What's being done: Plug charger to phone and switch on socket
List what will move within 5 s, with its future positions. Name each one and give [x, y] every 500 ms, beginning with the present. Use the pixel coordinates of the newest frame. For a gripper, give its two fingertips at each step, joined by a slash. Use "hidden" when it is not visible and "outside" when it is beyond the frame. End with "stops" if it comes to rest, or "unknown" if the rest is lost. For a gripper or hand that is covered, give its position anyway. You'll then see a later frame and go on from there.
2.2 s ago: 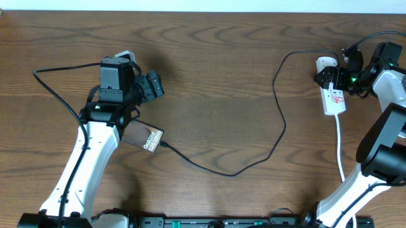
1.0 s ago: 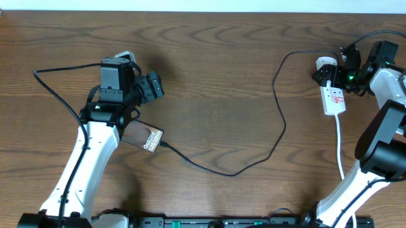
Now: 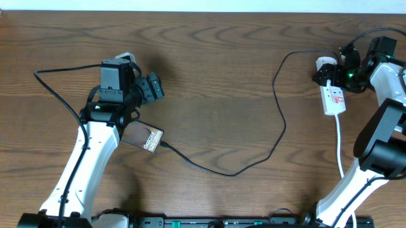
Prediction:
robot's right gripper: [314, 78]/[337, 84] [314, 78]/[337, 83] [313, 79]/[336, 84] [312, 78]/[333, 85] [318, 75]/[341, 81] [320, 73]/[343, 78] [315, 75]/[338, 81] stops

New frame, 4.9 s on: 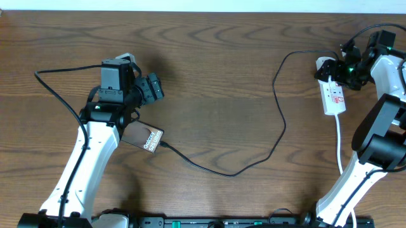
robot's right gripper: [316, 76]/[337, 83] [316, 76]/[337, 82] [316, 76]/[337, 82] [316, 76]/[336, 82] [316, 76]/[336, 83] [316, 77]/[336, 83] [316, 77]/[336, 83] [315, 77]/[335, 83] [309, 80]/[329, 89] [338, 50]/[368, 66] [344, 46]/[374, 63]

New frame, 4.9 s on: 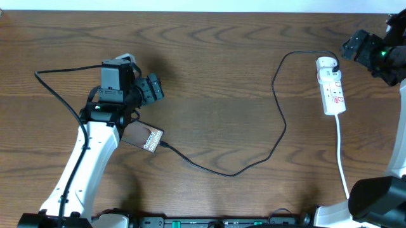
robot's left gripper: [133, 87]/[160, 80] [131, 93]/[159, 86] [111, 101]/[144, 96] [99, 126]/[133, 125] [101, 131]/[134, 131] [102, 132]/[134, 131] [107, 136]/[137, 134] [110, 142]/[140, 139] [106, 135]/[137, 133] [98, 132]/[131, 130] [102, 133]/[132, 129]

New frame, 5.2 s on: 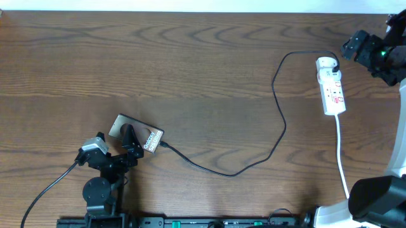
robot's right gripper: [344, 47]/[374, 63] [344, 47]/[374, 63] [344, 47]/[374, 63] [347, 44]/[378, 61] [289, 52]/[328, 42] [279, 119]/[314, 109] [279, 135]/[313, 126] [283, 133]/[318, 126] stops

